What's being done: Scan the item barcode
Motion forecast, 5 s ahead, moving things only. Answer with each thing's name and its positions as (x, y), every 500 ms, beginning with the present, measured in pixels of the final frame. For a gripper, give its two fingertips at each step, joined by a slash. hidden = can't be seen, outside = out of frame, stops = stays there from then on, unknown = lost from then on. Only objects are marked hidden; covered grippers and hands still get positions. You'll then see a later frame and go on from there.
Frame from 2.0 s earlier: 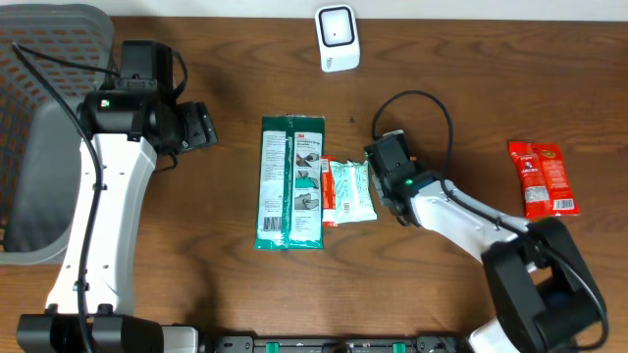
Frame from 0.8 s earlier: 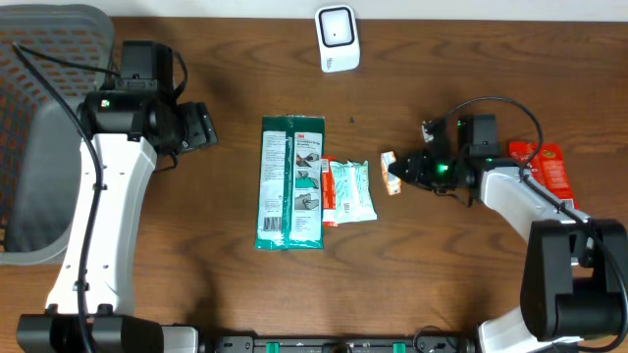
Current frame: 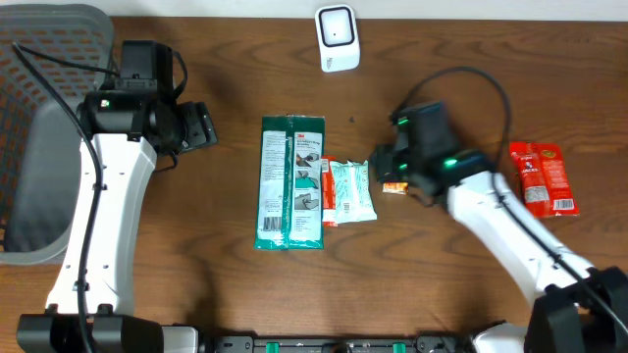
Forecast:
robot's right gripper: (371, 161)/(393, 161) (381, 172)/(397, 170) (384, 171)/(395, 169) (393, 151)/(393, 151) (426, 160)/(426, 160) (405, 172)/(405, 172) (402, 169)/(409, 174) (406, 165)/(417, 174) (389, 159)/(424, 161) (394, 179)/(417, 176) (392, 180)/(407, 177)

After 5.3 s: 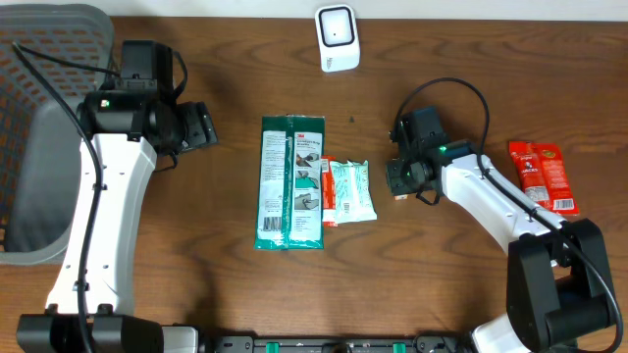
small orange and white packet: (401, 178) (401, 178) (396, 151) (381, 82) (370, 26) hidden hidden hidden hidden hidden hidden
robot's right gripper: (391, 181)/(406, 179) (400, 182)/(407, 181) (405, 177)/(409, 177) (423, 79)/(427, 79) (357, 19)/(360, 18) (331, 31)/(334, 30) (334, 35)/(336, 35) (333, 32)/(336, 32) (339, 32)/(342, 31) stops

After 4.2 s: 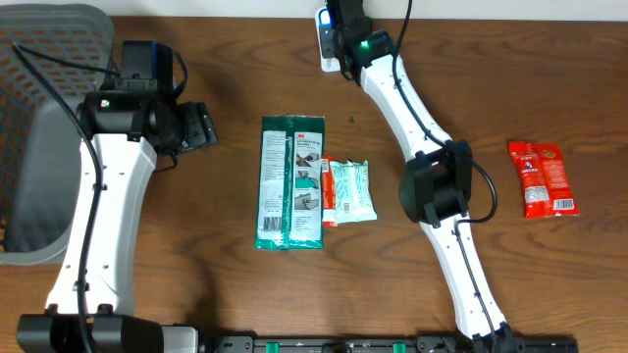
small orange and white packet: hidden hidden hidden hidden hidden hidden (512, 95) (564, 192) (548, 181) hidden hidden
robot's right gripper: (339, 29)/(342, 29) (339, 31)/(342, 30) (340, 24)/(343, 24) (338, 19)/(341, 19) (340, 33)/(343, 32) (378, 11)/(382, 10) (512, 84)/(516, 84) (562, 183)/(567, 184) (513, 162)/(556, 183) (504, 147)/(544, 171) (410, 148)/(444, 159)

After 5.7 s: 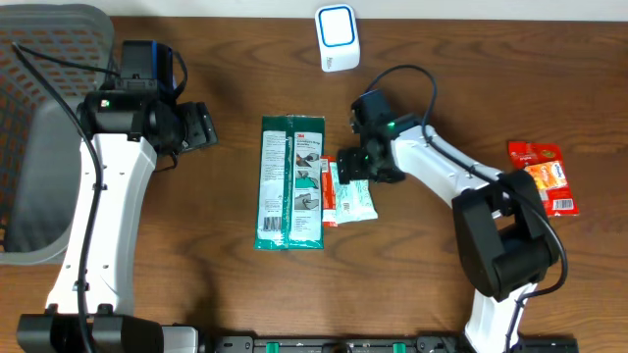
mint green wipes packet: (352, 191) (367, 192) (381, 192) (382, 192) (380, 192) (379, 192) (378, 192) (378, 192) (380, 190) (383, 188) (385, 186)
robot's right gripper: (342, 177)/(380, 175) (380, 176)/(423, 179) (395, 167)/(441, 175) (383, 186)/(402, 196) (382, 190)/(396, 199) (378, 192)/(392, 202) (375, 187)/(395, 203) (379, 187)/(396, 203) (381, 190)/(394, 201) (386, 193)/(386, 194) (390, 183)/(390, 183)

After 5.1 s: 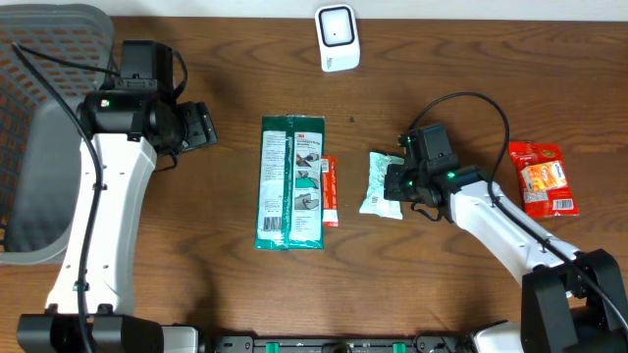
mint green wipes packet: (386, 185) (384, 188) (382, 191) (380, 191) (380, 191) (380, 191) (379, 191) (382, 184) (404, 150) (451, 85) (387, 23)
robot's right gripper: (390, 183)/(390, 183) (374, 188)/(396, 185) (379, 192)/(406, 191) (373, 191)/(394, 189) (384, 186)/(400, 188) (383, 189)/(397, 190) (383, 190)/(388, 190) (384, 173)/(384, 173) (409, 173)/(409, 173) (456, 80)/(456, 80) (375, 11)/(375, 11)

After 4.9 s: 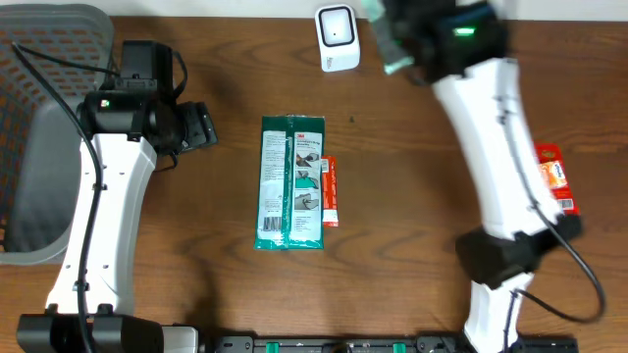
mint green wipes packet: (396, 27) (350, 8) (334, 12) (320, 8) (317, 11) (318, 16) (340, 49) (384, 114) (421, 162) (437, 174) (452, 186)
robot's right gripper: (394, 19)/(394, 19) outside (332, 1)/(332, 1) (320, 5)/(320, 5) (323, 14)/(323, 14) (318, 21)/(318, 21) (344, 22)/(344, 22) (396, 119)/(396, 119) (438, 165)/(438, 165) (462, 190)/(472, 190) (452, 174)/(486, 177)

